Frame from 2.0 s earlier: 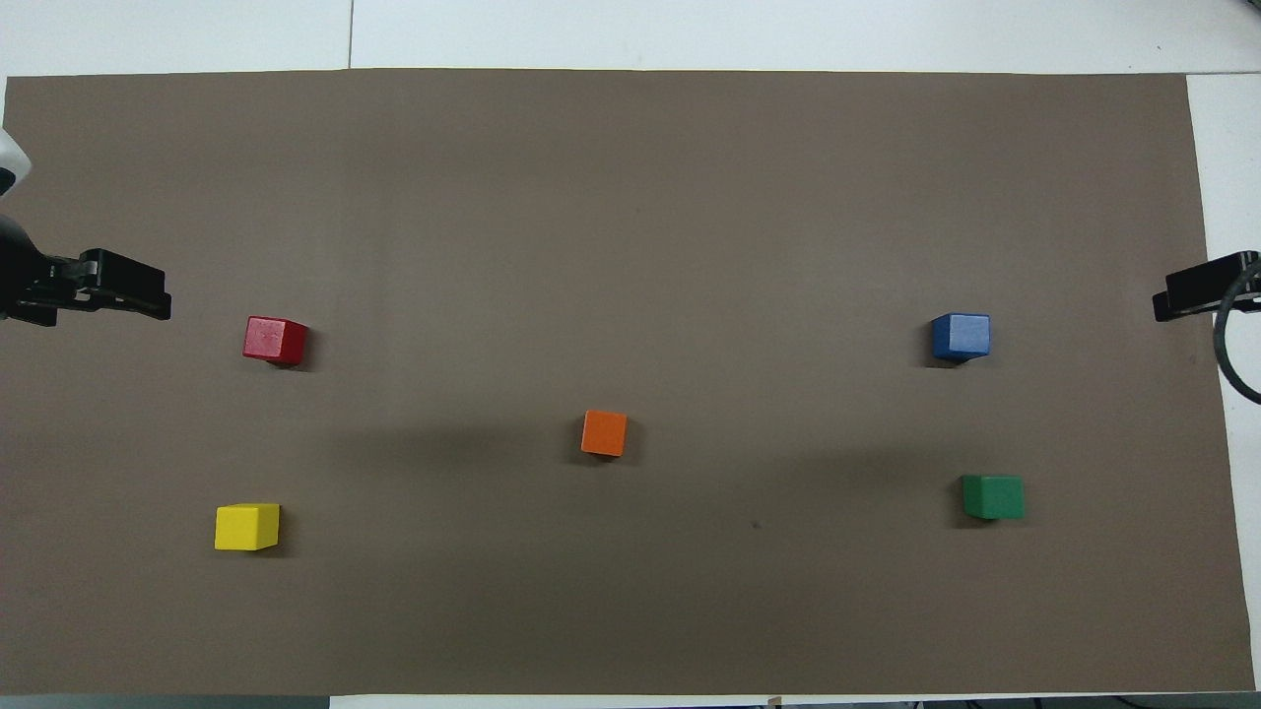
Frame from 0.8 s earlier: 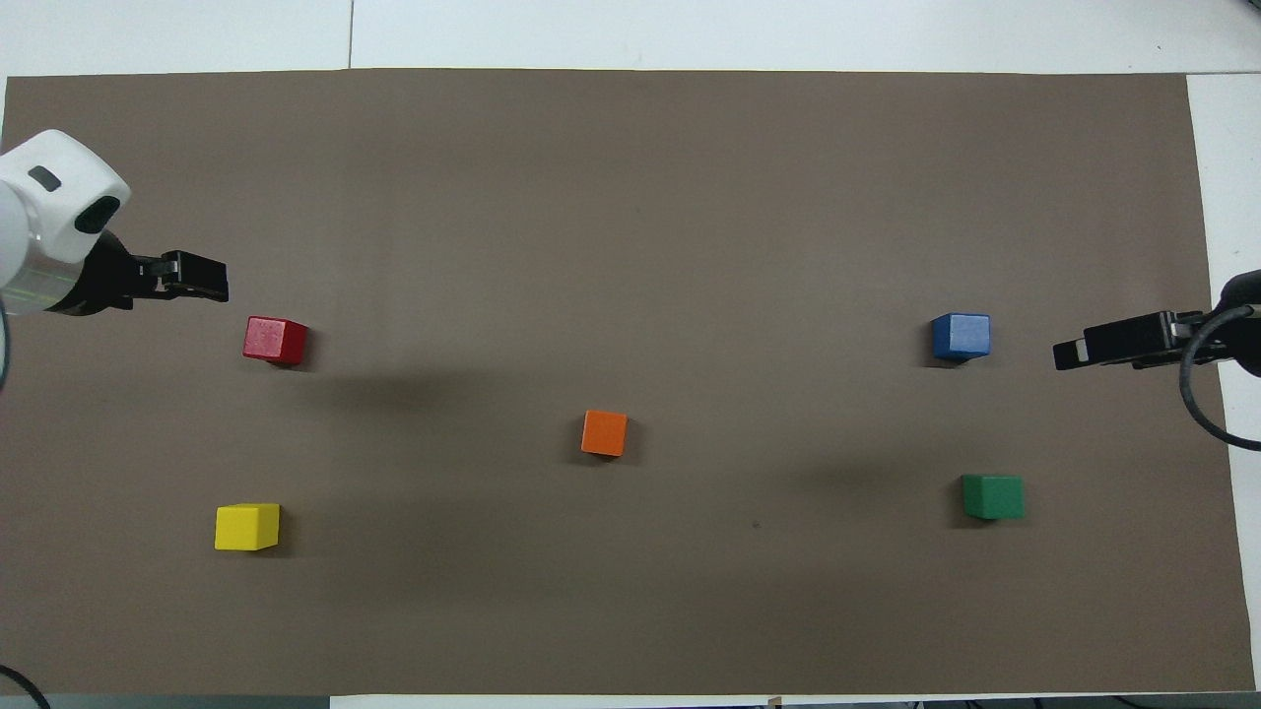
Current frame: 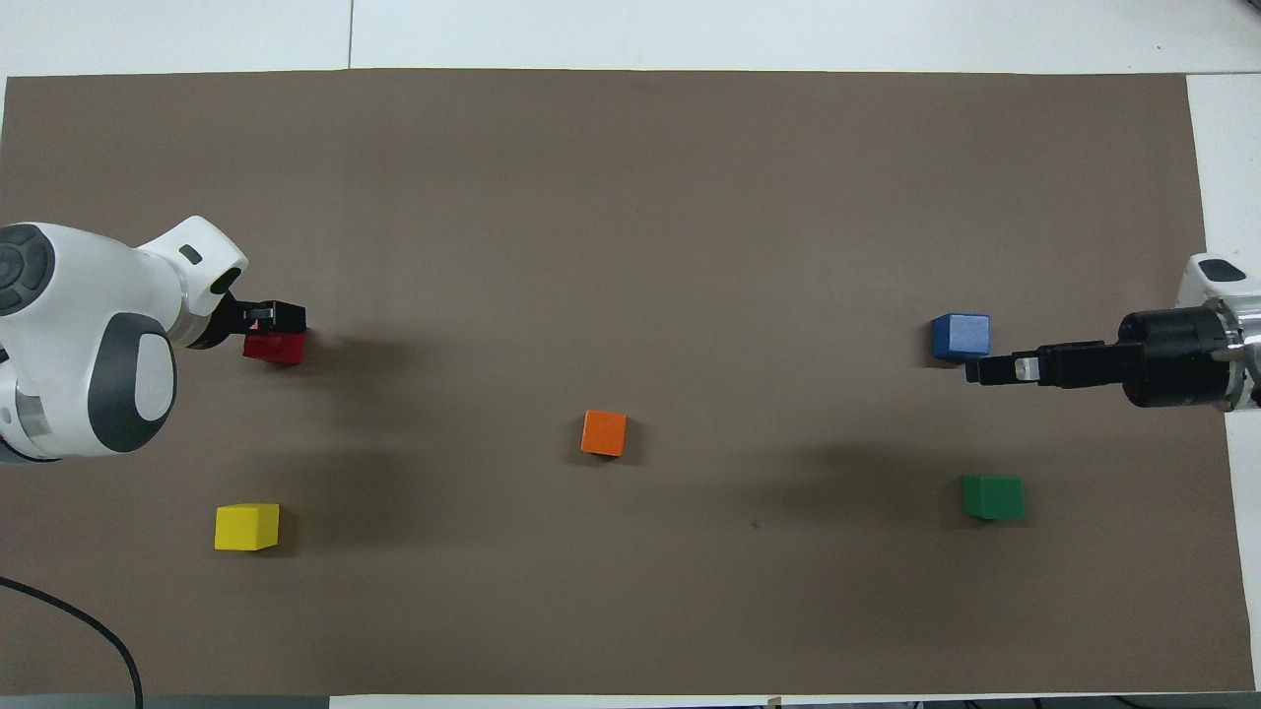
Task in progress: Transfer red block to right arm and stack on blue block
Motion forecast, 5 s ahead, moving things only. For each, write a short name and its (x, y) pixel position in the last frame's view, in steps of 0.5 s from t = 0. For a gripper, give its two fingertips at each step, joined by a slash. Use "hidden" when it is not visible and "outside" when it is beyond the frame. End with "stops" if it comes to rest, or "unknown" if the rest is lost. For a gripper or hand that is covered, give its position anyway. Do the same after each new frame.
red block: (276, 341) (276, 341) (273, 338) (340, 328) (476, 335) (607, 377) (652, 399) (641, 412) (637, 420) (636, 418) (661, 411)
robot's left gripper: (295, 322)/(224, 326) (303, 331)/(245, 331) (289, 332)/(248, 344) (347, 293)/(315, 338) (476, 257)/(482, 321) (628, 343)/(641, 407) (638, 374)/(652, 434) (632, 382)/(643, 443) (630, 392)/(639, 453) (628, 391)/(636, 453) (433, 288)/(443, 403)
robot's right gripper: (960, 370)/(972, 371) (892, 385)/(945, 382) (849, 406)/(940, 393) (752, 401)/(855, 386) (689, 408)/(784, 391) (648, 394)/(733, 376) (602, 410)/(689, 391) (599, 408)/(682, 387) (597, 406)/(658, 391) (595, 406)/(645, 393) (590, 392)/(639, 378)

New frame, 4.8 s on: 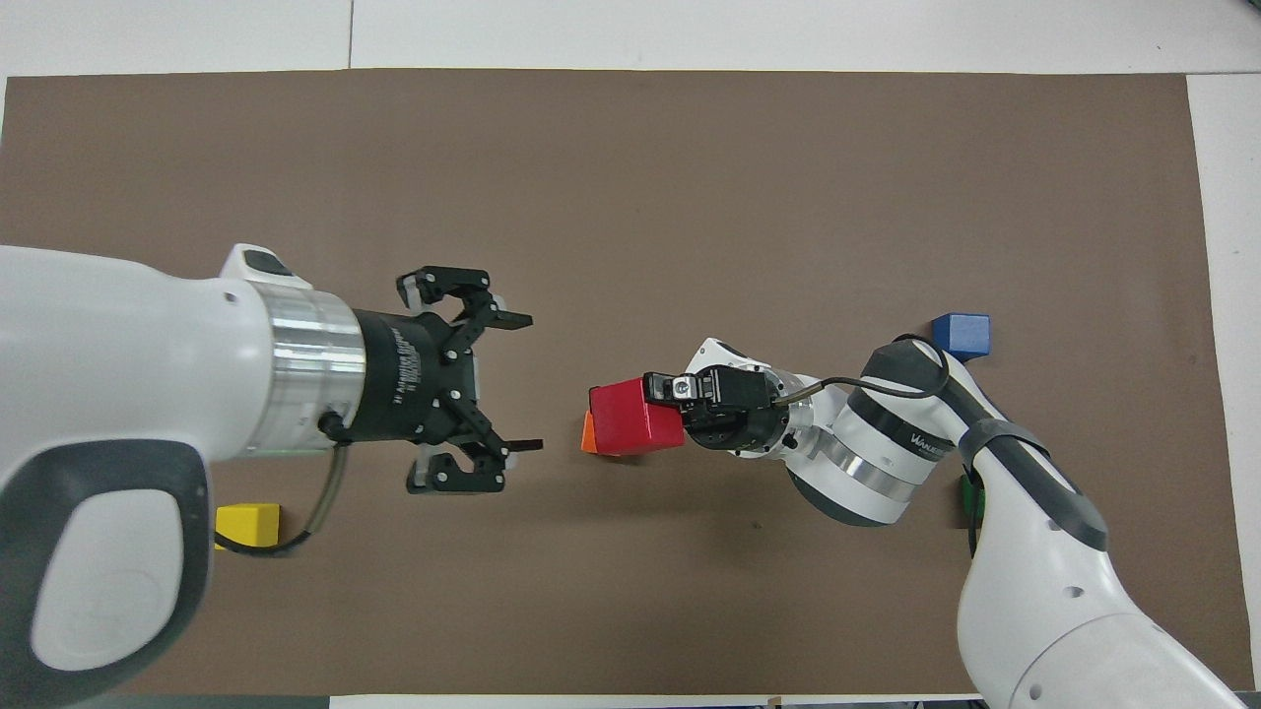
red block: (636, 418) (715, 396) (836, 397) (962, 395) (1011, 368) (993, 347) (980, 335) (974, 329) stops
robot's left gripper: (525, 326)/(537, 439) (307, 264)/(280, 367) (224, 299)/(139, 353) (208, 280)/(109, 300) (235, 323)/(137, 339) (235, 338)/(136, 355) (227, 329)/(129, 344) (236, 309)/(142, 325) (239, 302)/(145, 317) (236, 303)/(138, 317) (227, 301)/(128, 316)
robot's right gripper: (596, 400)/(646, 387) (620, 373)/(648, 352) (814, 386)/(804, 371) (973, 381)/(931, 381) (1028, 347)/(979, 346) (1014, 337)/(967, 330) (1001, 324)/(957, 316) (994, 320)/(951, 311) (1000, 321)/(945, 308) (1012, 320)/(940, 304) (1087, 277)/(997, 270)

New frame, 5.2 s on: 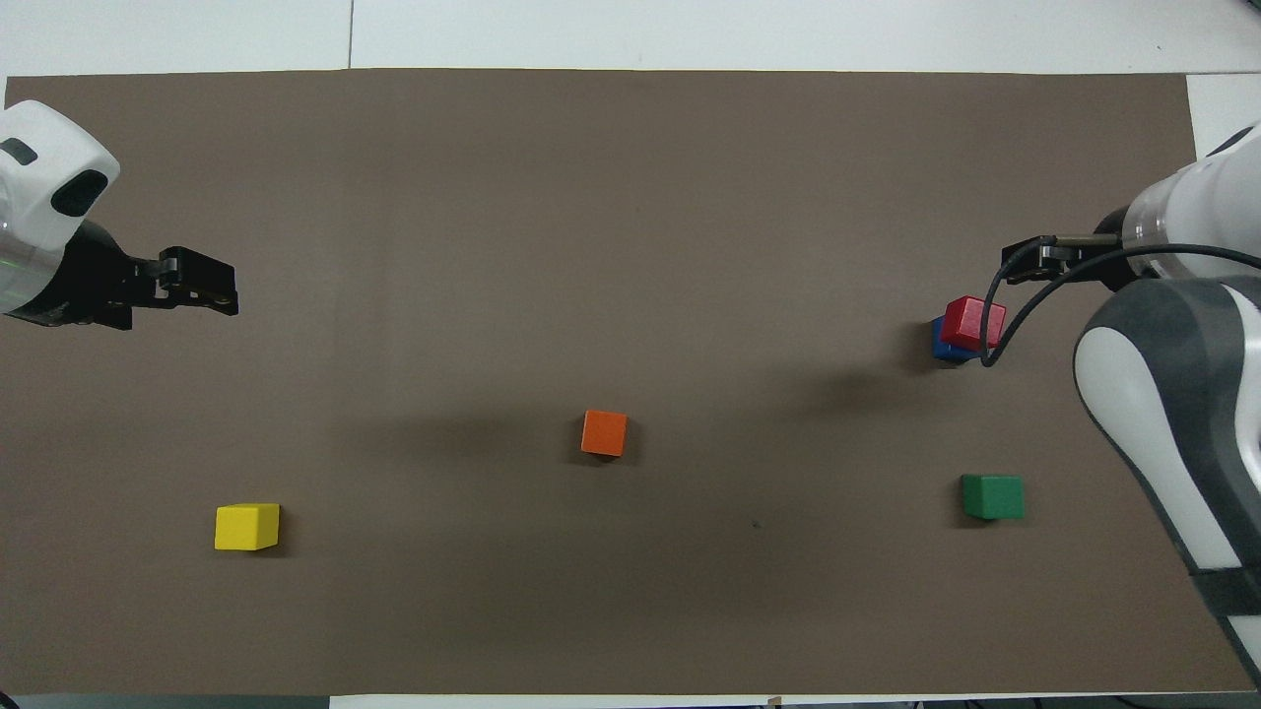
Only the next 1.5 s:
robot's right gripper: (1111, 279)/(1017, 275) (1222, 343)/(1113, 347) outside/(1163, 344) (1258, 282)/(1145, 291)

